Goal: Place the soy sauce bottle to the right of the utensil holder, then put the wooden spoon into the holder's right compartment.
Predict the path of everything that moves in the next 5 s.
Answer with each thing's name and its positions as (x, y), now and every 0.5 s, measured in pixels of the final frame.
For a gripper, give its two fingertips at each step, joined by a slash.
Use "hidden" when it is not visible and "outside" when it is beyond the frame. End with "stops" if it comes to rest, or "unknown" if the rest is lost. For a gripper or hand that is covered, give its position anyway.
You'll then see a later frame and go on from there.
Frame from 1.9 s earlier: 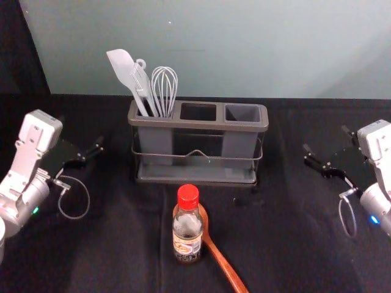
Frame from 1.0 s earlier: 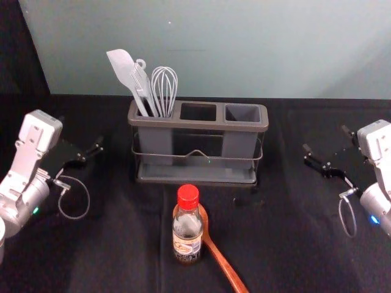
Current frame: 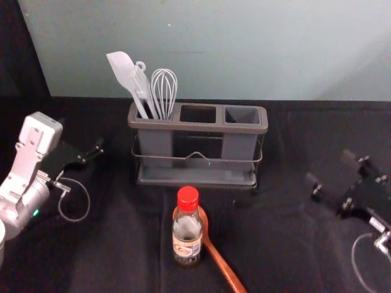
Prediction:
soy sauce bottle with red cap: (188, 226) (188, 226) (188, 226) (188, 226) (188, 226) (188, 226) (188, 226) (188, 223) (191, 217) (250, 193) (292, 170)
robot's right gripper: (306, 179)/(340, 156) (253, 210)/(276, 173) (204, 224)/(222, 183) (187, 223)/(206, 182) (176, 216)/(195, 176) (171, 217)/(189, 177) (172, 213)/(187, 180) (177, 203)/(184, 188) (181, 195)/(189, 179) (234, 169)/(243, 153) (301, 145)/(312, 132)

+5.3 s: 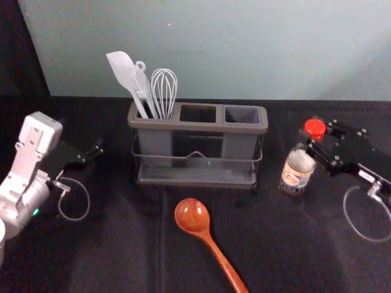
soy sauce bottle with red cap: (301, 159) (291, 150) stops
robot's right gripper: (300, 134)/(311, 123) (289, 122)/(300, 114) (286, 123)/(296, 115) (290, 123)/(300, 115) (290, 123)/(301, 115) (283, 128)/(307, 110) (282, 129)/(309, 109) (287, 105)/(319, 79) (228, 152)/(258, 119) (192, 211)/(221, 181) (179, 230)/(209, 203)

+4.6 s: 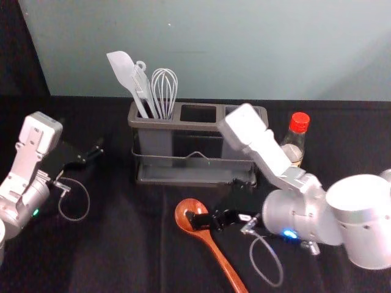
wooden spoon: (212, 245) (212, 245) (212, 245) (212, 245) (212, 245) (212, 245) (211, 246) (211, 247) (216, 222) (225, 166) (236, 105)
robot's right gripper: (189, 218)/(219, 189) (179, 231)/(209, 205) (178, 230)/(208, 207) (172, 226)/(203, 204) (170, 227)/(201, 206) (170, 229)/(200, 206) (171, 228)/(200, 207) (172, 226)/(198, 208) (177, 201)/(202, 180) (185, 144)/(215, 121) (204, 65)/(242, 44)

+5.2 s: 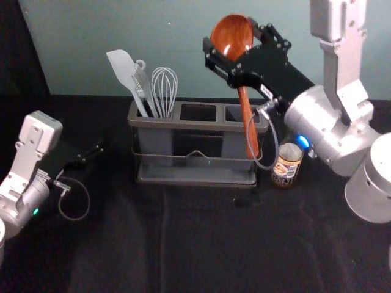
wooden spoon: (240, 81) (237, 70) (233, 59) (230, 49) (229, 56) (229, 61) (237, 75) (245, 93) (245, 108) (243, 114) (242, 116)
robot's right gripper: (207, 44)/(245, 24) (204, 20)/outside (196, 22)/(231, 1) (196, 19)/outside (195, 25)/(228, 6) (196, 32)/(228, 13) (207, 41)/(241, 20) (227, 63)/(260, 44) (223, 80)/(254, 63) (222, 88)/(252, 72) (221, 90)/(251, 74)

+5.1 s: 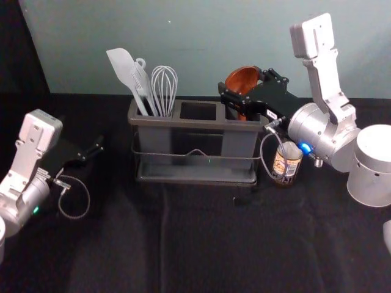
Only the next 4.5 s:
robot's right gripper: (221, 90)/(251, 74) (219, 92)/(254, 73) (230, 84)/(270, 65) (256, 114)/(301, 93) (280, 174)/(323, 152) (278, 193)/(316, 173) stops

